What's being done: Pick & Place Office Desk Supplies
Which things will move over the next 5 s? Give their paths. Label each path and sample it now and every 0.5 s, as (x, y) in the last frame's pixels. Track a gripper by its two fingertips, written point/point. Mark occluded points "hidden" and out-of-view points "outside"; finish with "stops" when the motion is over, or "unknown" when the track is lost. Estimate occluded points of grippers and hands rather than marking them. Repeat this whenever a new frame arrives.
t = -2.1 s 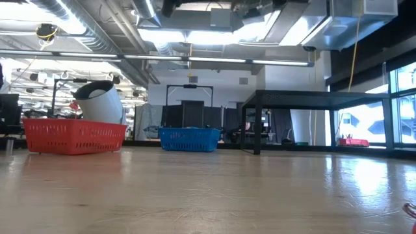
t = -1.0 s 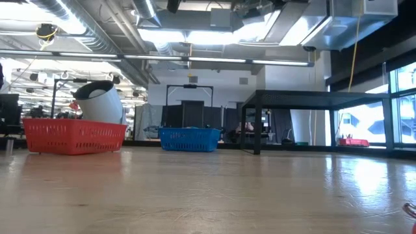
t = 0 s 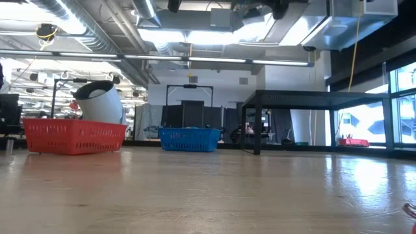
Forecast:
teal coil keychain: hidden hidden hidden (185, 92) (181, 118) (181, 122) hidden hidden hidden hidden hidden
orange coil keychain: (412, 217) (412, 217) (412, 217) (412, 217) (412, 217) (412, 217) (412, 217) (412, 217) (408, 217) (405, 217) (386, 209)
robot's left gripper: outside outside (217, 26)/(217, 25) (186, 81)/(186, 81) (185, 114)/(186, 114) (182, 107)/(189, 106) (201, 71)/(210, 62) (197, 37)/(210, 20) (190, 24)/(202, 5) (188, 21)/(200, 2) (188, 21)/(200, 2)
robot's right gripper: outside outside/(238, 2) outside/(263, 19) (265, 4)/(267, 31) (264, 3)/(267, 32) outside/(274, 33) (356, 27)/(304, 63) outside/(323, 85) outside/(321, 141) outside/(287, 192) outside/(282, 204)

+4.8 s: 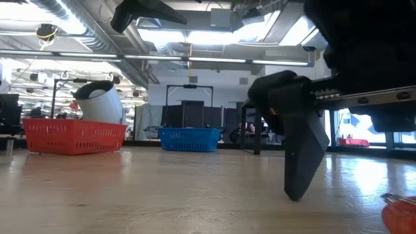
orange coil keychain: (402, 216) (362, 199) (325, 181) (278, 100) hidden hidden hidden hidden hidden hidden hidden
robot's left gripper: (188, 21)/(200, 2) (188, 21)/(200, 2) (187, 21)/(199, 3) (185, 13)/outside outside outside outside outside outside outside outside
robot's right gripper: outside/(282, 203) (339, 208)/(291, 193) (301, 187)/(299, 187) (263, 106)/(262, 106) (239, 10)/(239, 10) outside outside outside outside outside outside

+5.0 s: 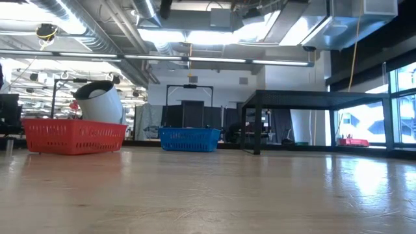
red plastic basket: (74, 136) (74, 136) (74, 136) (74, 136) (74, 136) (74, 136) (72, 136) (68, 136) (142, 126) (192, 122) (206, 131)
robot's left gripper: outside (65, 39)/(66, 36) outside outside outside (51, 83)/(29, 84) (44, 121)/(25, 127) (35, 137)/(33, 137) (101, 110)/(101, 110) (202, 121)/(202, 121) (212, 138)/(212, 138)
robot's right gripper: outside outside outside/(279, 1) outside/(278, 1) outside/(278, 1) outside/(278, 1) outside/(277, 3) outside/(277, 5) outside/(278, 6) outside/(286, 15) outside/(287, 16)

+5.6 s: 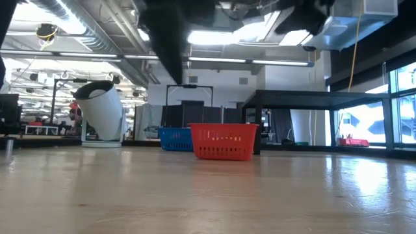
red plastic basket: (224, 141) (224, 141) (224, 141) (231, 131) (235, 81) (270, 56) (312, 66) (330, 78) (338, 80) (346, 82) (350, 83)
robot's left gripper: (184, 86)/(183, 86) (125, 38)/(129, 35) (124, 28)/(129, 24) (132, 26)/(137, 22) (136, 27)/(140, 23) (136, 27)/(140, 24) (145, 24)/(149, 22) (150, 25)/(152, 26) (146, 37)/(148, 40) (144, 41)/(146, 43) (144, 43)/(146, 45)
robot's right gripper: (278, 9)/(277, 33) (231, 85)/(231, 94) (227, 135)/(229, 133) (230, 142)/(230, 141) (235, 93)/(235, 93) (271, 36)/(271, 36) (316, 62)/(316, 62) (336, 77)/(336, 77) (344, 81)/(344, 80) (348, 82)/(346, 81) (345, 75)/(342, 75)

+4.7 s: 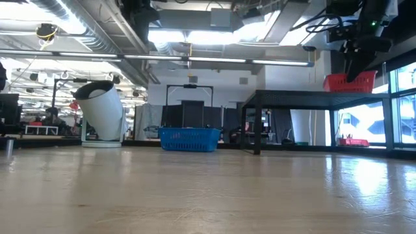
robot's left gripper: (144, 42)/(146, 44) (144, 44)/(146, 46) (150, 43)/(152, 45) (150, 43)/(151, 45) (150, 43)/(151, 45) (150, 43)/(151, 45) (150, 43)/(151, 45) (155, 47)/(156, 49) (195, 81)/(194, 81) (201, 128)/(199, 131) (199, 137)/(198, 137)
robot's right gripper: (347, 82)/(344, 81) (337, 59)/(338, 60) (321, 67)/(333, 69) (314, 88)/(327, 86) (315, 90)/(326, 89) (318, 91)/(322, 90) (317, 90)/(321, 90) (305, 73)/(317, 73) (291, 54)/(301, 55) (287, 51)/(297, 53) (287, 51)/(297, 53)

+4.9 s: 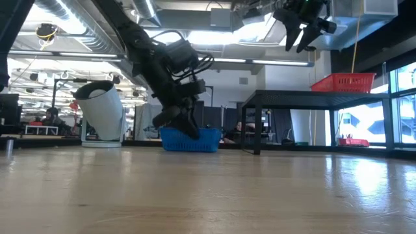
blue plastic basket: (190, 140) (202, 129) (202, 132) (203, 135) (204, 139) (205, 140) (205, 140) (205, 140) (206, 138) (209, 132) (211, 129)
robot's left gripper: (200, 136)/(199, 138) (201, 127)/(201, 127) (186, 128)/(185, 128) (180, 126)/(173, 127) (193, 97)/(185, 99) (185, 21)/(185, 13) outside outside stops
robot's right gripper: (287, 51)/(297, 53) (287, 51)/(297, 53) (283, 49)/(292, 52) (280, 46)/(289, 49) (279, 43)/(285, 48) (276, 26)/(275, 34) (283, 30)/(263, 38) (263, 113)/(244, 111) (255, 142)/(237, 135) (242, 138)/(241, 138) (238, 94)/(237, 93)

